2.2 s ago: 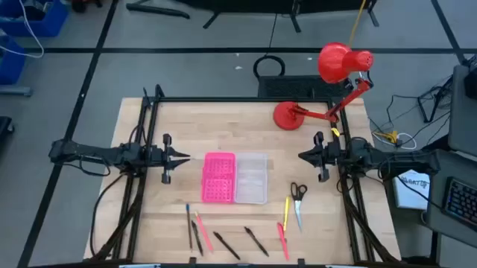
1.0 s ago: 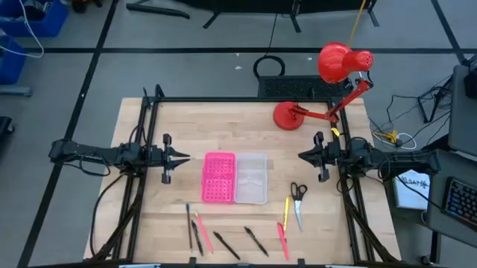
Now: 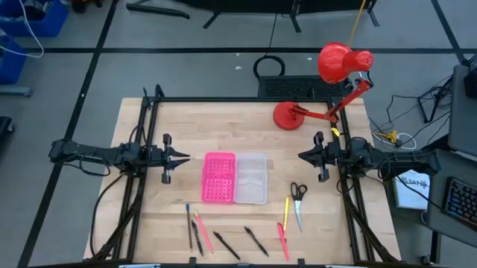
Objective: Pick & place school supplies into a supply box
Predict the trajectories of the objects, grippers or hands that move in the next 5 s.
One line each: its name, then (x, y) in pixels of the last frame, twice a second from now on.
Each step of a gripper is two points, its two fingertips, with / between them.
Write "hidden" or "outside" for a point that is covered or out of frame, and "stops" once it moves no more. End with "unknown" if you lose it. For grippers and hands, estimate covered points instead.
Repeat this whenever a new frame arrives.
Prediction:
robot's left gripper: (190, 156)/(190, 159) (190, 156)/(190, 159) (190, 156)/(190, 159) (190, 156)/(190, 159) (190, 156)/(190, 159) (190, 156)/(190, 159) (190, 156)/(190, 159) (190, 156)/(190, 159) (188, 156)/(187, 159) (197, 153)/(199, 155) (181, 177)/(184, 178)

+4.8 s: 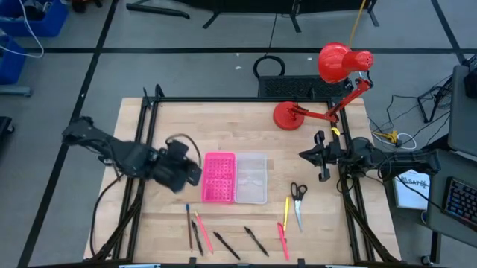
brown pencil with blue eraser: (189, 226) (189, 226) (189, 226) (189, 226) (188, 225) (189, 224) (195, 223) (204, 218) (228, 197) (248, 178) (244, 178)
robot's left gripper: (194, 163)/(197, 164) (174, 194)/(175, 194) (179, 200)/(191, 203) (185, 207)/(195, 209) (183, 209)/(190, 210) (186, 207)/(187, 207) (192, 206)/(193, 206) (211, 198)/(212, 199) (251, 170)/(252, 171) (254, 162)/(255, 163) (245, 160)/(246, 160)

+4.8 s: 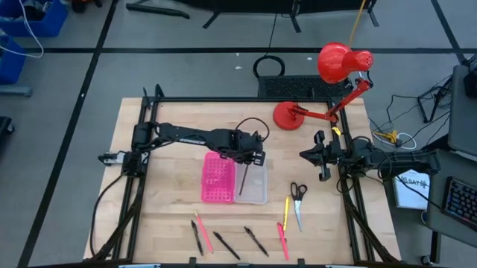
brown pencil with blue eraser: (244, 175) (243, 182) (243, 185) (242, 187) (241, 187) (244, 187) (245, 188) (251, 188) (260, 189) stops
clear supply box with pink lid: (235, 178) (235, 182) (235, 185) stops
robot's left gripper: (248, 159)/(249, 159) (243, 165)/(244, 165) (246, 171)/(249, 171) (244, 171)/(253, 172) (240, 169)/(249, 170) (245, 170)/(248, 170) (244, 171)/(249, 172) (245, 171)/(247, 172) (221, 149)/(221, 149) (194, 147)/(194, 148) (195, 177)/(195, 177)

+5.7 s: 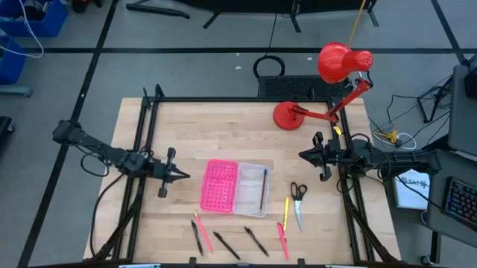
robot's left gripper: (191, 177)/(191, 177) (192, 168)/(192, 169) (192, 166)/(192, 168) (183, 174)/(183, 174) (185, 170)/(185, 171) (185, 167)/(185, 169) (183, 164)/(183, 166) stops
robot's right gripper: (298, 155)/(298, 155) (298, 155)/(298, 155) (298, 155)/(298, 155) (298, 155)/(298, 155) (300, 153)/(300, 153) (297, 150)/(297, 150) (279, 172)/(279, 172) (303, 175)/(303, 175) (299, 179)/(307, 176) (294, 186)/(301, 184) (293, 191)/(300, 190)

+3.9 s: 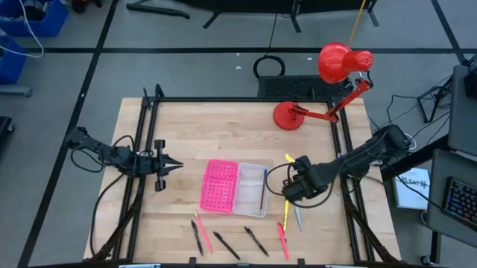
black-handled scissors: (298, 203) (298, 203) (298, 203) (299, 203) (301, 203) (303, 201) (302, 193) (280, 180) (255, 181) (249, 185) (250, 186)
robot's right gripper: (301, 178)/(308, 175) (294, 186)/(302, 184) (293, 191)/(300, 190) (296, 189)/(304, 188) (298, 190)/(304, 188) (303, 187)/(305, 186) (296, 180)/(298, 180) (276, 172)/(277, 172) (252, 167)/(253, 167) (248, 173)/(249, 173) (249, 170)/(250, 170)

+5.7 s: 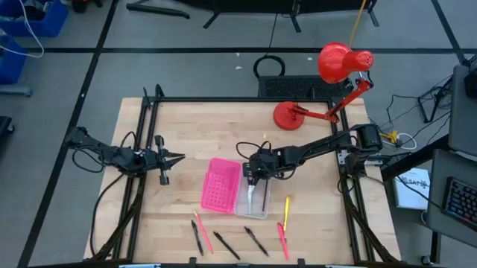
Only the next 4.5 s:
robot's left gripper: (185, 155)/(185, 157) (185, 155)/(185, 157) (185, 155)/(185, 157) (185, 155)/(185, 157) (184, 153)/(184, 155) (182, 149)/(182, 151) (182, 148)/(182, 149) (187, 154)/(187, 155) (200, 163)/(201, 164) (197, 187)/(198, 188)
robot's right gripper: (251, 175)/(252, 175) (251, 174)/(255, 174) (251, 173)/(255, 173) (247, 171)/(252, 170) (253, 153)/(255, 150) (269, 154)/(269, 153) (283, 154)/(283, 154) (287, 151)/(287, 151) (290, 160)/(290, 160) (290, 166)/(290, 166)

